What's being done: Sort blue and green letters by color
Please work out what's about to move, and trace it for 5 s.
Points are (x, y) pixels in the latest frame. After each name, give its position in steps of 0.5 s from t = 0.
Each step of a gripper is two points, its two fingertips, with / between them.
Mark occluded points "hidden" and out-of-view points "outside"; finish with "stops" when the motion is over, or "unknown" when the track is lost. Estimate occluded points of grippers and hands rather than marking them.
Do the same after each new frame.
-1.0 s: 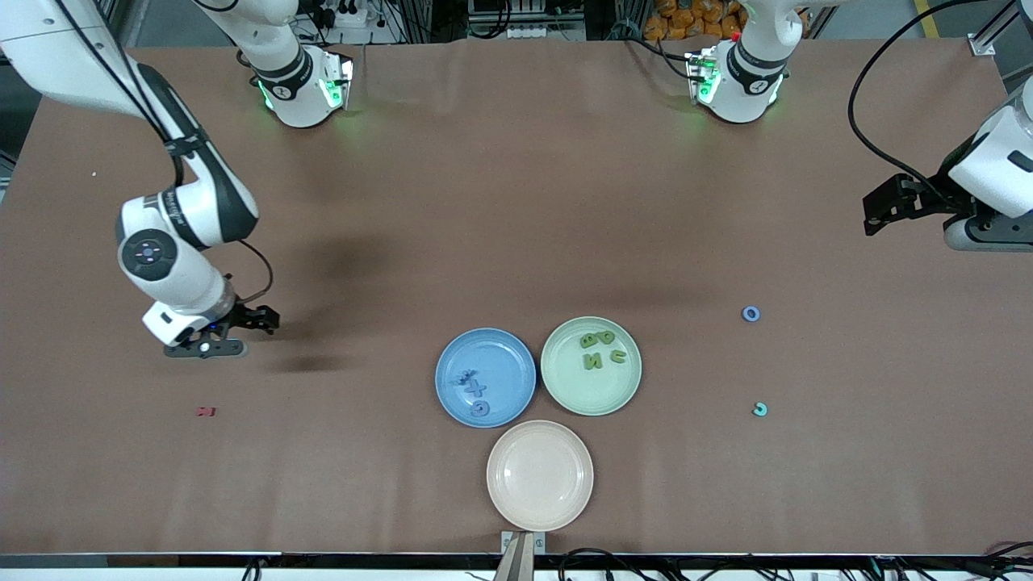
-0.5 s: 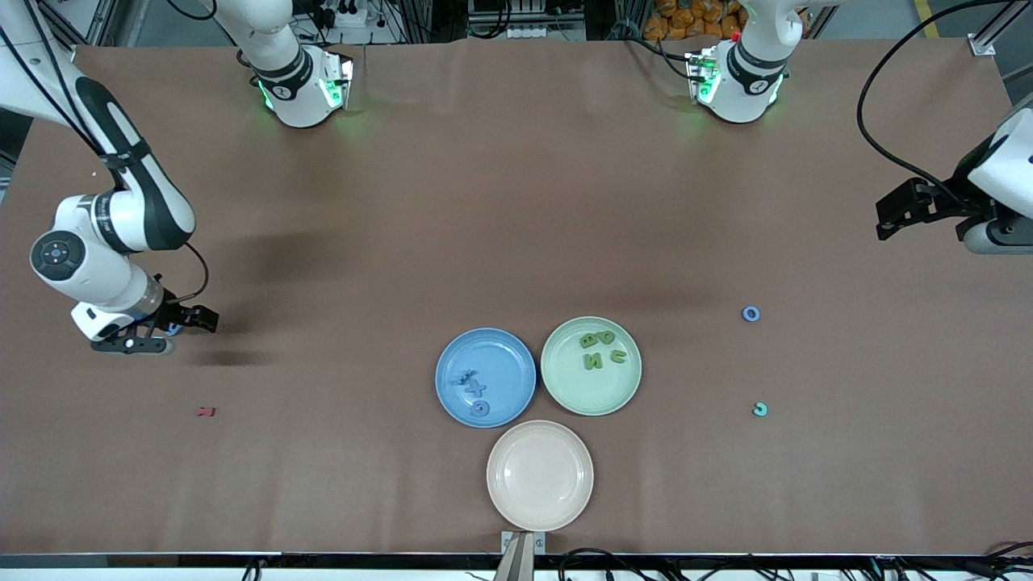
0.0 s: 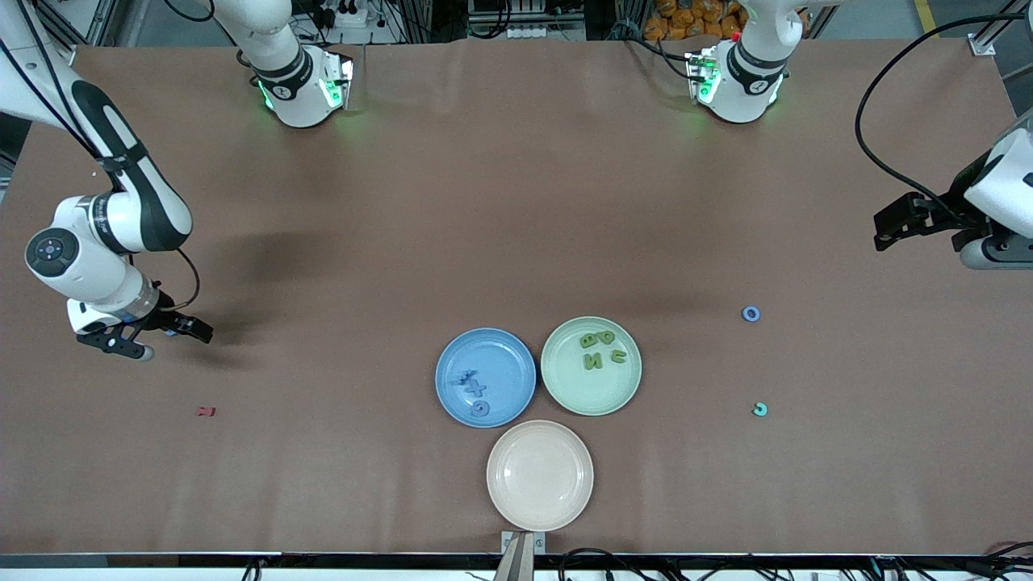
small blue letter: (171, 331) (171, 331) (171, 331) (171, 331) (171, 331) (171, 331) (181, 338) (201, 352) (265, 362) (352, 370) (436, 378)
robot's right gripper: (167, 327)/(206, 338) (170, 323)/(205, 336) (166, 319)/(201, 331) (169, 318)/(204, 330) (165, 320)/(199, 333) (169, 326)/(188, 332) (169, 328)/(179, 332) (190, 346)/(201, 350) (265, 359)/(274, 364) (362, 359)/(369, 367) (436, 366)/(442, 376)

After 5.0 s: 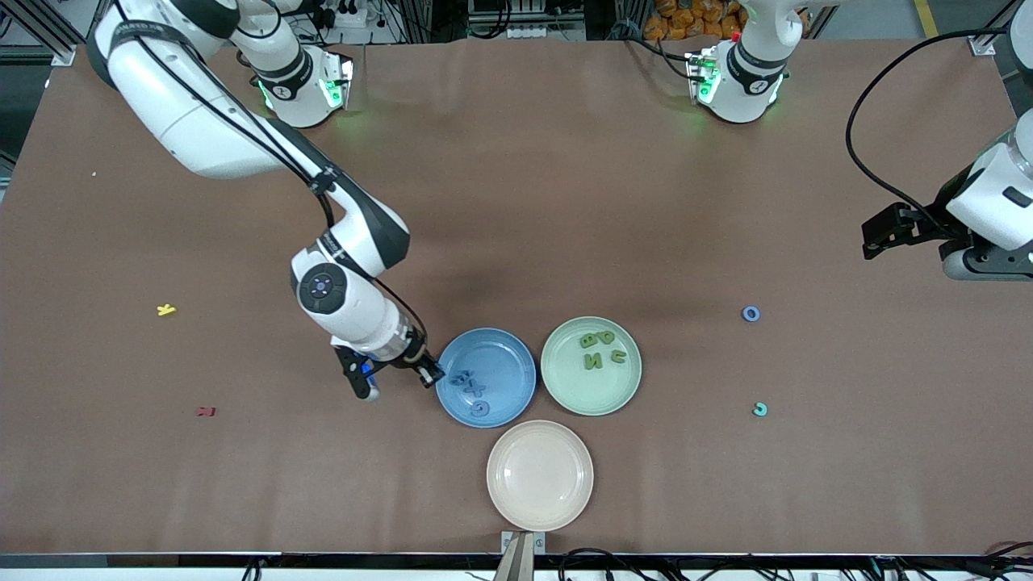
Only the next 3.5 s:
small blue letter: (433, 378) (473, 378) (486, 375) stops
robot's right gripper: (432, 365)/(438, 375) (478, 355)/(489, 375) (442, 345)/(469, 377) (351, 355)/(389, 377) (243, 354)/(290, 361) (204, 318)/(256, 322) (162, 279)/(216, 276) (118, 269)/(177, 266)

